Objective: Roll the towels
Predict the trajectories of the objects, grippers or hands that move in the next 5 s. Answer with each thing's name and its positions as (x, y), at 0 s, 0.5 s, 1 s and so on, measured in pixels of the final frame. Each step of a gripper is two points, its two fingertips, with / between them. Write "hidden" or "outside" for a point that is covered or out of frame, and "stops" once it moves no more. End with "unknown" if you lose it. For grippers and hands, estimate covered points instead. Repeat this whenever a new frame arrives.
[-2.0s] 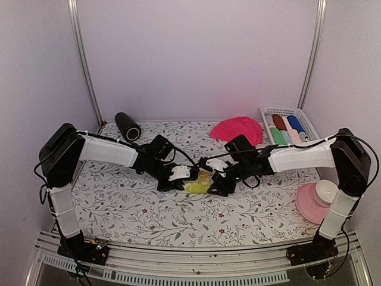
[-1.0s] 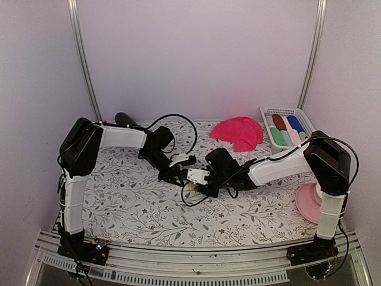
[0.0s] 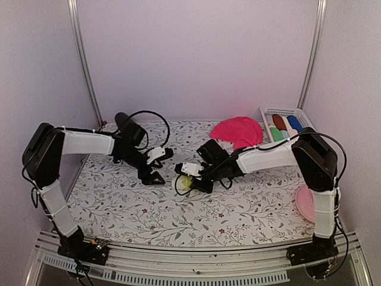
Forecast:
robot's left gripper: (162, 168)/(164, 183) (159, 178)/(159, 194) (168, 183)/(167, 197) (172, 185)/(172, 199) (174, 187)/(174, 192) (177, 187)/(177, 190) (179, 184)/(178, 188) (179, 184)/(178, 188) (181, 181)/(180, 185) stops
robot's right gripper: (191, 189)/(192, 184) (183, 189)/(185, 186) (182, 191)/(183, 189) (181, 192)/(183, 190) (181, 192)/(183, 190) (187, 189)/(191, 183) (192, 178)/(200, 171) (188, 187)/(196, 181) (189, 186)/(195, 182) (201, 188)/(209, 179) (212, 195)/(217, 183)

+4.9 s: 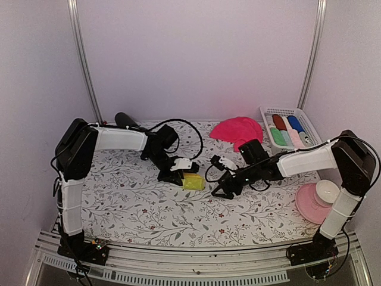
yellow towel: (192, 182) (192, 181) (190, 181) (187, 180) (185, 181) (183, 181) (185, 180) (186, 180) (187, 183) (182, 188) (182, 188)
robot's left gripper: (181, 181)/(180, 185) (181, 181)/(180, 185) (181, 181)/(180, 184) (181, 178)/(179, 186) (172, 171)/(171, 184) (175, 170)/(175, 178) (180, 172)/(180, 174) (182, 169)/(182, 172) (179, 168)/(180, 173) (173, 166)/(173, 186) (176, 178)/(172, 195)
robot's right gripper: (212, 194)/(218, 183) (193, 189)/(198, 175) (190, 192)/(194, 178) (190, 189)/(193, 179) (190, 187)/(192, 180) (190, 187)/(192, 181) (191, 185)/(193, 180) (194, 191)/(200, 179) (198, 191)/(200, 185) (190, 194)/(191, 190) (191, 194)/(193, 190)

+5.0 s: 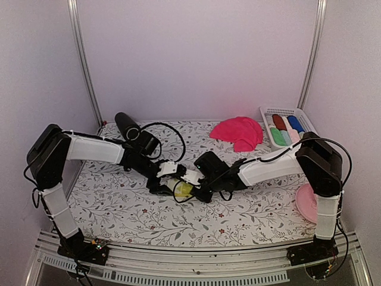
yellow towel: (182, 188) (182, 190) (183, 192) (182, 193) (184, 192) (184, 186) (182, 198) (182, 201) (184, 200) (187, 200) (188, 202)
robot's left gripper: (176, 178)/(173, 195) (178, 172)/(175, 195) (178, 174)/(174, 195) (178, 184)/(175, 200) (177, 191)/(176, 195) (172, 180)/(172, 184) (174, 186)/(173, 190) (174, 188)/(173, 192) (176, 183)/(176, 186) (177, 188)/(176, 191) (179, 190)/(178, 194)
robot's right gripper: (191, 194)/(193, 189) (191, 195)/(193, 190) (192, 196)/(193, 191) (192, 198)/(193, 192) (190, 200)/(195, 185) (198, 186)/(204, 169) (191, 179)/(194, 178) (183, 193)/(183, 193) (181, 201)/(177, 204) (179, 203)/(178, 203) (181, 206)/(183, 203)

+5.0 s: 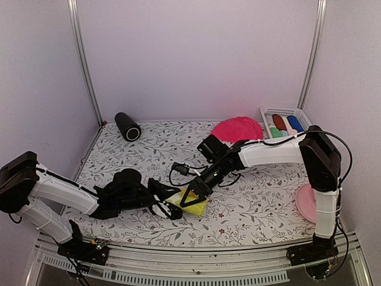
yellow towel: (188, 202) (189, 203) (192, 201) (242, 152) (276, 126) (284, 129) (279, 132) stops
robot's left gripper: (179, 190)/(178, 194) (181, 194)/(180, 198) (179, 177)/(175, 202) (160, 162)/(163, 186) (160, 168)/(162, 191) (160, 172)/(163, 194) (160, 174)/(163, 196) stops
robot's right gripper: (181, 206)/(183, 203) (184, 209)/(184, 206) (185, 203)/(186, 202) (233, 142)/(234, 142) (274, 122)/(276, 122) (280, 128)/(281, 129) (275, 132)/(276, 133) (270, 133)/(276, 136) (272, 132)/(283, 135) (273, 130)/(288, 131) (267, 128)/(280, 127)

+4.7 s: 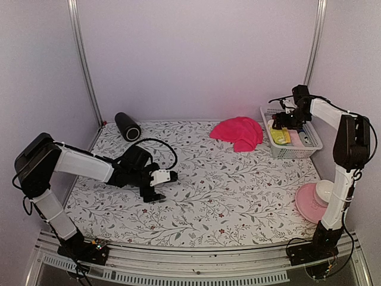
robot's right gripper: (272, 127)/(287, 127) (265, 128)/(277, 126) (266, 129)/(278, 127) (270, 130)/(280, 128) (273, 132)/(282, 131) (273, 134)/(282, 133) (276, 135)/(281, 134) (275, 134)/(279, 134) (271, 135)/(274, 135) (269, 136)/(277, 135) (269, 134)/(280, 132)

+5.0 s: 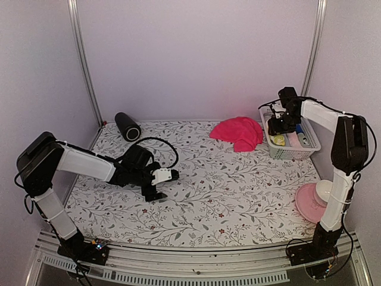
bright pink towel: (238, 133) (238, 133) (238, 133) (238, 133) (238, 133) (238, 133) (238, 133) (238, 132) (232, 144) (227, 159) (243, 164)
robot's left gripper: (163, 174)/(165, 196) (163, 174)/(165, 196) (163, 174)/(165, 196) (163, 174)/(165, 196) (154, 160)/(160, 181) (130, 151)/(140, 169) (130, 154)/(139, 172) (130, 156)/(140, 173) (141, 152)/(149, 172) (175, 151)/(180, 175) (199, 140)/(205, 162)
robot's right gripper: (269, 133)/(280, 131) (270, 121)/(275, 121) (274, 126)/(276, 126) (275, 130)/(277, 130) (267, 123)/(281, 121) (235, 131)/(249, 126) (244, 147)/(254, 142) (249, 144)/(250, 144) (225, 142)/(226, 142) (248, 135)/(249, 134) (278, 132)/(279, 132)

